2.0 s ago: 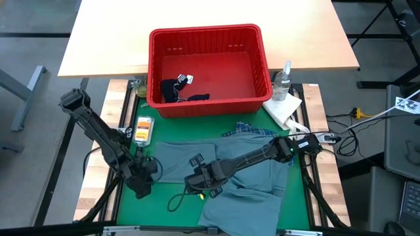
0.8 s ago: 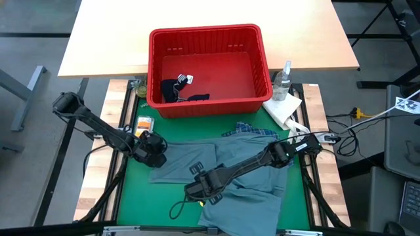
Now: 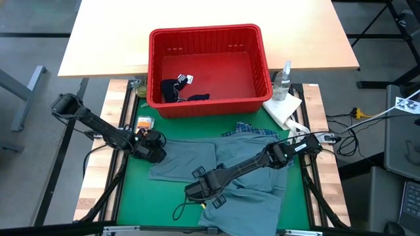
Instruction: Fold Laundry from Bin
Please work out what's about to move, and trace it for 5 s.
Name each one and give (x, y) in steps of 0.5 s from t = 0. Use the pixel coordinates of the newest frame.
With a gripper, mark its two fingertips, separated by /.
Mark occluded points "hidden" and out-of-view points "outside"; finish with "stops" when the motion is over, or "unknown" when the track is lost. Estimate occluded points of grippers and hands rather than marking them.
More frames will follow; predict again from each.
left gripper: (160, 161)/(163, 158) (160, 161)/(163, 157) (160, 160)/(163, 157) (160, 160)/(163, 157) (160, 160)/(163, 157) (155, 162)/(158, 158) (154, 164)/(157, 160) (153, 166)/(156, 162) (152, 169)/(156, 164) (154, 173)/(159, 163) (158, 172)/(162, 162)
right gripper: (205, 194)/(200, 186) (203, 191)/(199, 182) (204, 191)/(199, 182) (204, 191)/(200, 182) (205, 191)/(200, 182) (207, 187)/(203, 178) (219, 183)/(215, 173) (231, 178)/(227, 168) (244, 173)/(240, 163) (254, 166)/(251, 156) (252, 167)/(248, 157)

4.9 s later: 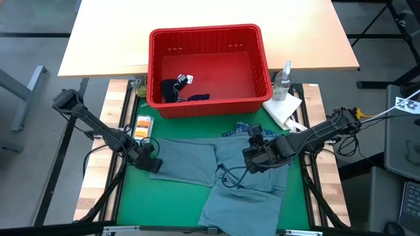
blue-grey shirt: (233, 178) (234, 179) (235, 179) (237, 180) (243, 181) (247, 183) stops
left gripper: (157, 173)/(161, 163) (163, 168)/(166, 160) (168, 162)/(171, 158) (179, 154)/(181, 152) (211, 154)/(213, 152) (251, 171)/(252, 168) (270, 186)/(271, 183) (271, 190)/(272, 187) (272, 194)/(271, 184) (271, 186)/(267, 170) (270, 176)/(262, 152)
right gripper: (252, 167)/(249, 157) (250, 167)/(247, 158) (248, 168)/(245, 158) (245, 168)/(243, 158) (252, 158)/(250, 148) (269, 142)/(267, 131) (277, 136)/(275, 125) (275, 137)/(273, 126) (273, 138)/(271, 127) (273, 145)/(270, 133) (272, 153)/(270, 140)

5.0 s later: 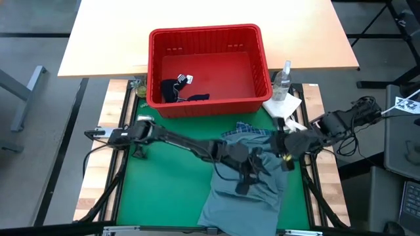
left gripper: (270, 176)/(262, 152) (258, 175)/(253, 154) (246, 175)/(244, 156) (234, 174)/(236, 158) (233, 173)/(235, 157) (232, 170)/(235, 155) (231, 165)/(233, 152) (231, 160)/(232, 149) (230, 155)/(232, 145) (230, 159)/(231, 149) (230, 159)/(231, 150)
right gripper: (272, 153)/(270, 140) (269, 163)/(266, 151) (266, 173)/(262, 162) (263, 183)/(258, 172) (265, 182)/(259, 172) (267, 181)/(262, 172) (273, 177)/(269, 168) (280, 173)/(276, 165) (282, 171)/(279, 163) (282, 171)/(278, 163) (279, 172)/(276, 165)

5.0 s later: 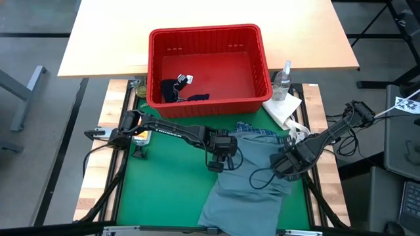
left gripper: (230, 159)/(231, 150) (230, 161)/(231, 151) (229, 173)/(231, 164) (229, 185)/(232, 176) (227, 192)/(231, 182) (225, 190)/(229, 181) (224, 189)/(227, 180) (223, 183)/(226, 174) (228, 166)/(230, 156) (234, 149)/(235, 139) (234, 143)/(235, 136)
right gripper: (279, 172)/(276, 165) (272, 174)/(269, 166) (269, 175)/(266, 166) (266, 175)/(263, 166) (263, 172)/(261, 163) (261, 160)/(260, 151) (263, 154)/(261, 144) (265, 156)/(264, 146) (272, 164)/(269, 155) (279, 168)/(277, 160) (283, 167)/(281, 159)

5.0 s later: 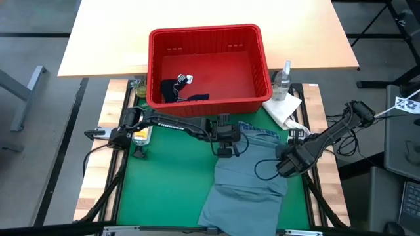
left gripper: (234, 144)/(235, 136) (230, 156)/(232, 149) (228, 175)/(230, 167) (226, 189)/(229, 181) (223, 192)/(226, 185) (216, 201)/(220, 193) (210, 212)/(215, 206) (206, 221)/(211, 215) (204, 226)/(210, 220) stops
right gripper: (283, 167)/(281, 159) (284, 178)/(283, 170) (282, 196)/(281, 188) (279, 204)/(277, 196) (278, 207)/(276, 199) (277, 213)/(275, 206) (275, 217)/(273, 209) (274, 223)/(271, 215) (272, 231)/(270, 223) (273, 233)/(271, 226) (270, 232)/(268, 226)

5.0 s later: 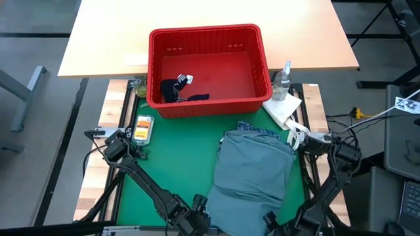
blue-grey shirt: (249, 183) (249, 183) (249, 183) (249, 183) (250, 182) (251, 182) (252, 178) (256, 172) (258, 166) (257, 163) (257, 160)
left gripper: (204, 228)/(211, 222) (204, 228)/(211, 222) (203, 230)/(209, 223) (206, 230)/(211, 223) (210, 228)/(213, 223) (212, 226)/(214, 222) (215, 209)/(217, 206) (224, 184)/(226, 181) (233, 160)/(233, 157) (234, 145)/(235, 142) (235, 132)/(236, 129)
right gripper: (270, 233)/(268, 226) (268, 228)/(266, 225) (268, 228)/(266, 225) (268, 228)/(266, 225) (268, 229)/(266, 225) (269, 230)/(268, 227) (276, 217)/(275, 214) (282, 205)/(281, 202) (286, 192)/(286, 188) (290, 172)/(290, 169) (293, 157)/(293, 153)

